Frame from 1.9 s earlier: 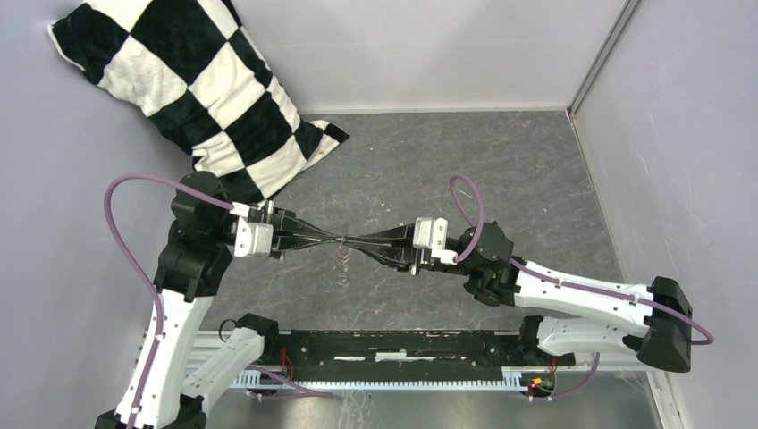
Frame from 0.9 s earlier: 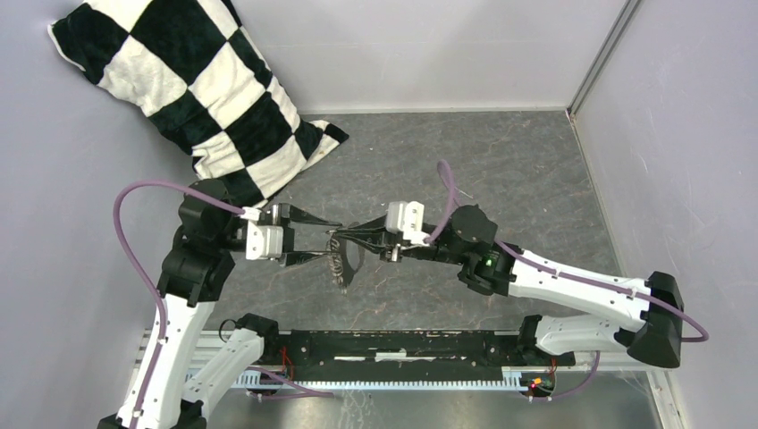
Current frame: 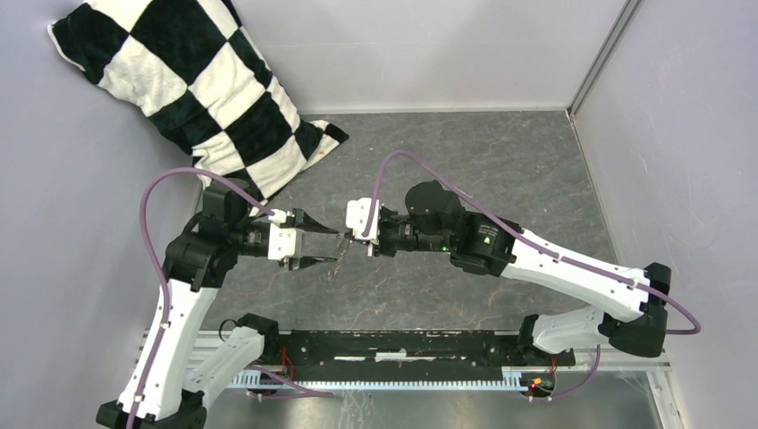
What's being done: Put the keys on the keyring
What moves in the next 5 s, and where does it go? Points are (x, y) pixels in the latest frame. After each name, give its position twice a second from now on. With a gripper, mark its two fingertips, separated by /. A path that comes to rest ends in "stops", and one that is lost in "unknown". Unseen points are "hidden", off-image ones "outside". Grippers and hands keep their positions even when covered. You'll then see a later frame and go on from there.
metal keyring plate with rings: (340, 254) (343, 264) (366, 251) (363, 262) (363, 269) (362, 264) (362, 261) (361, 255) (359, 255) (352, 249) (368, 261)
robot's left gripper: (339, 233)/(337, 257) (340, 233)/(339, 241) (338, 237)/(338, 237) (345, 232)/(345, 232) (344, 241)/(344, 241) (344, 241)/(344, 241) (346, 237)/(346, 237) (349, 230)/(349, 230) (347, 232)/(347, 232) (345, 222)/(345, 245) (342, 236)/(342, 244)
robot's right gripper: (346, 234)/(346, 234) (341, 236)/(341, 236) (341, 237)/(341, 237) (372, 255)/(381, 221) (373, 231)/(379, 210) (354, 244)/(356, 225) (349, 225)/(352, 207) (344, 231)/(345, 216) (349, 233)/(350, 226) (354, 234)/(354, 234) (358, 242)/(358, 242)

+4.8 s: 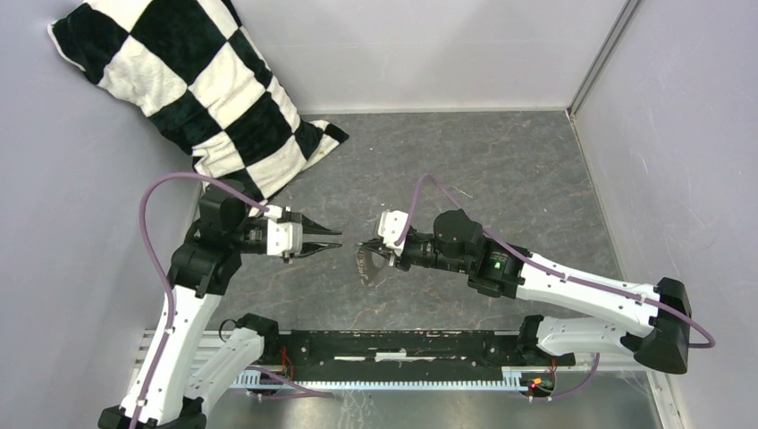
metal keyring plate with rings: (371, 263) (361, 255) (345, 254) (344, 255) (344, 257) (351, 258) (351, 255) (349, 262) stops
robot's left gripper: (342, 235)/(342, 243) (345, 235)/(344, 251) (344, 237)/(344, 250) (344, 242)/(343, 248) (344, 245)/(344, 245) (344, 246)/(344, 246) (345, 247)/(345, 247) (343, 248)/(343, 248) (340, 255)/(340, 255) stops
robot's right gripper: (362, 244)/(362, 244) (352, 237)/(352, 237) (350, 241)/(350, 241) (348, 244)/(348, 244) (346, 245)/(346, 245) (349, 250)/(351, 241) (362, 246)/(371, 224) (383, 233)/(403, 210) (445, 248)/(468, 243) (459, 258)/(475, 256) (460, 254)/(469, 252)

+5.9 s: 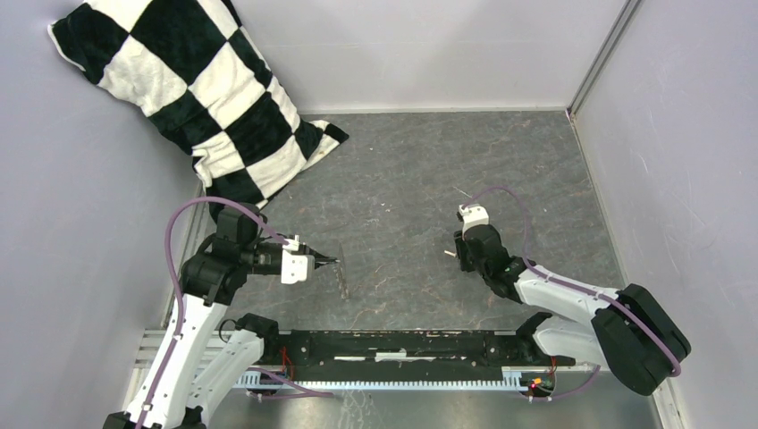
metal keyring plate with rings: (342, 269) (345, 265) (346, 270) (344, 275) (342, 280) (344, 286) (344, 296) (343, 301) (341, 296) stops
key with green tag: (463, 257) (464, 256) (429, 242) (390, 253) (358, 263) (364, 272) (351, 288) (345, 287) (342, 289) (347, 287) (356, 283)
robot's left gripper: (337, 260)/(337, 260) (335, 263)/(335, 263) (336, 264)/(336, 264) (337, 267)/(337, 267) (337, 279)/(337, 279) (337, 284)/(337, 284) stops
robot's right gripper: (459, 252)/(466, 250) (463, 251)/(463, 251) (431, 238)/(431, 238) (394, 255)/(394, 255) (362, 252)/(362, 252) (365, 266)/(365, 266) (355, 288)/(355, 288) (348, 288)/(348, 288) (345, 289)/(345, 289) (348, 283)/(348, 283) (355, 282)/(355, 282)

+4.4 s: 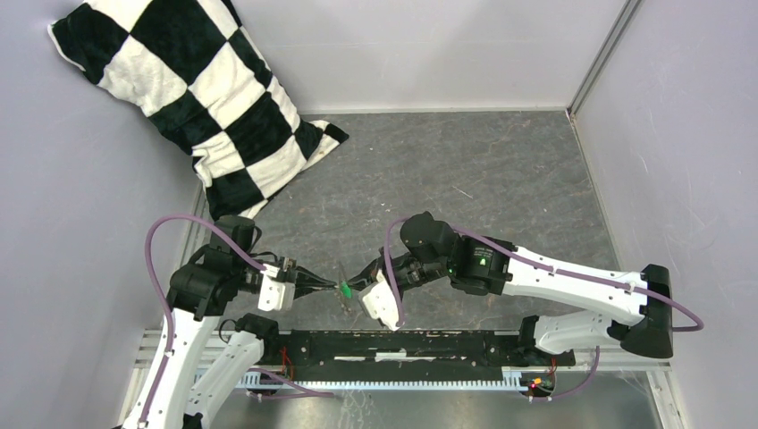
metal keyring plate with rings: (343, 288) (341, 292) (340, 302) (339, 300) (342, 293) (342, 295) (339, 301) (339, 306) (342, 307) stops
robot's right gripper: (348, 283)/(348, 283) (355, 282)/(355, 282) (352, 285)/(352, 285) (348, 285)/(348, 285) (345, 288)/(345, 288) (345, 289)/(345, 289) (344, 291)/(344, 291) (341, 290)/(341, 290) (339, 287)/(339, 287) (333, 284)/(333, 284) (329, 282)/(326, 273)

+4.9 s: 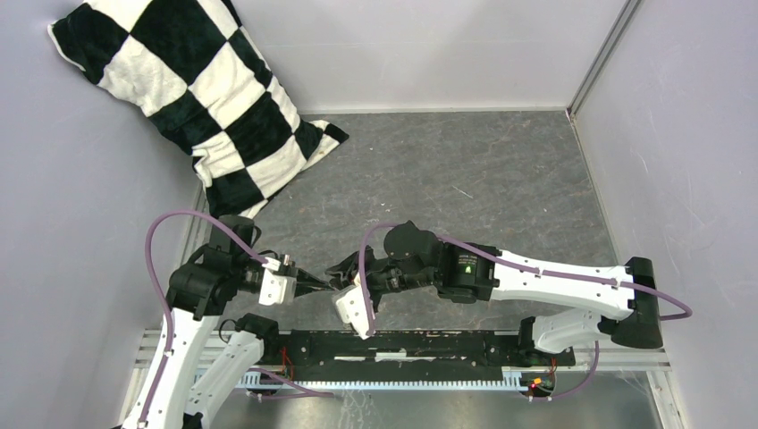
metal keyring plate with rings: (346, 303) (347, 298) (348, 286) (350, 268) (352, 267) (348, 261) (344, 253) (339, 247) (335, 254) (337, 259) (332, 268)
key with green tag: hidden hidden hidden hidden (353, 257) (346, 244) (338, 226) (330, 211) (324, 213) (319, 215) (313, 220)
robot's left gripper: (335, 287)/(335, 287) (338, 279)/(338, 279) (341, 268)/(341, 268) (342, 252)/(342, 252) (341, 252)/(341, 252) (341, 254)/(341, 254) (342, 244)/(342, 244) (337, 221)/(337, 221) (330, 224)/(330, 224) (328, 231)/(328, 231) (327, 236)/(327, 236)
robot's right gripper: (329, 282)/(326, 274) (331, 273)/(328, 259) (332, 260)/(330, 241) (337, 241)/(336, 215) (342, 240)/(342, 213) (334, 242)/(333, 223) (329, 236)/(328, 227) (318, 215)/(317, 198) (309, 216)/(307, 195) (306, 223)/(301, 198) (305, 225)/(296, 200)

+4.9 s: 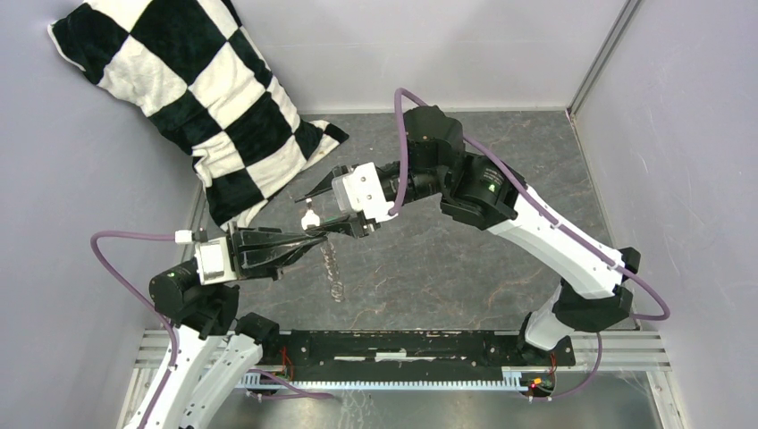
metal keyring plate with rings: (332, 268) (332, 269) (334, 268) (336, 269) (337, 272) (339, 278) (340, 282) (336, 280) (333, 276) (332, 273) (331, 266)
key with green tag: (313, 219) (313, 223) (315, 221) (318, 223) (323, 231) (328, 240) (327, 246) (324, 249) (321, 246) (318, 244) (315, 240)
robot's left gripper: (327, 235)/(327, 235) (328, 238)/(328, 238) (328, 238)/(328, 238) (329, 238)/(329, 238) (330, 241)/(330, 241) (334, 250)/(334, 250) (331, 255)/(331, 255) (328, 256)/(328, 256) (326, 252)/(326, 252) (325, 250)/(325, 250) (324, 246)/(324, 246)
robot's right gripper: (305, 224)/(296, 199) (307, 228)/(298, 206) (309, 226)/(299, 197) (311, 224)/(302, 196) (312, 226)/(302, 199) (316, 233)/(311, 208) (314, 238)/(311, 223) (310, 239)/(308, 220) (309, 234)/(309, 217) (307, 232)/(310, 209) (307, 224)/(312, 202)

